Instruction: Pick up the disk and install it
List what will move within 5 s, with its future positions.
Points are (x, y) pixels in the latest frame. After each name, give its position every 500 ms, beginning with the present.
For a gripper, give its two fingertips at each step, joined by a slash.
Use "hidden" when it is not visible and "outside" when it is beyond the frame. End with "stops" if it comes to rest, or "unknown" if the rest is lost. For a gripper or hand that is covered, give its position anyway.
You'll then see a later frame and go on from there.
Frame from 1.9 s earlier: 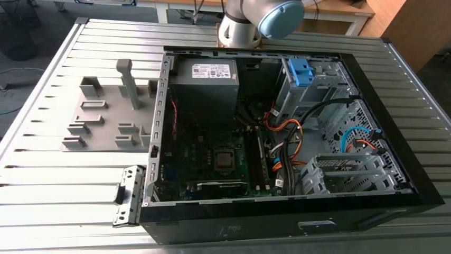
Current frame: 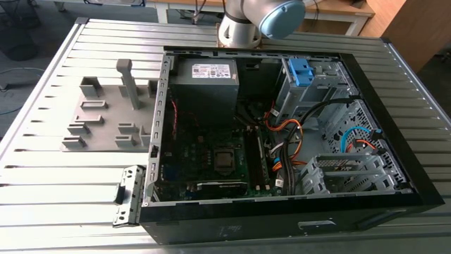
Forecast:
hard disk in blue caddy: (115, 2) (118, 2) (122, 2) (124, 2) (126, 3) (128, 3) (131, 3) (134, 3) (138, 4) (142, 4) (143, 5)

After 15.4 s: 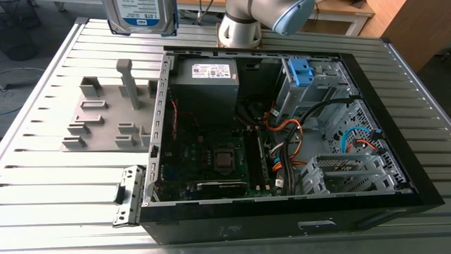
hard disk in blue caddy: (140, 16) (140, 17) (140, 17) (140, 18) (140, 18) (140, 19) (141, 19) (141, 20) (142, 21) (149, 21) (155, 22)

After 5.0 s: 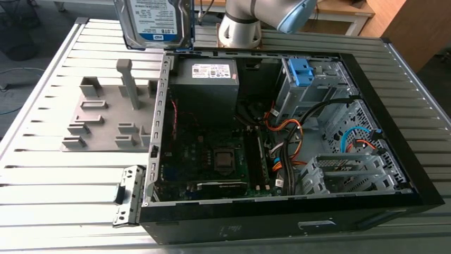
hard disk in blue caddy: (155, 22) (158, 22) (160, 23) (161, 23) (162, 23) (164, 24) (165, 24) (166, 24) stops
gripper: outside outside outside outside outside outside outside outside outside outside outside/(151, 1)

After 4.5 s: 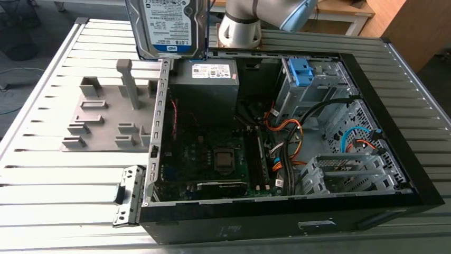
hard disk in blue caddy: (168, 25) (170, 25) (171, 25) (173, 26) (175, 26) (177, 27) (180, 27) (183, 28) (186, 28) (189, 29) (190, 29)
gripper: outside outside/(151, 1) outside/(153, 2) outside/(155, 3) outside/(158, 5) outside/(160, 6) outside/(162, 7) outside/(165, 9) outside/(168, 10) outside/(172, 11) (176, 0)/(174, 12)

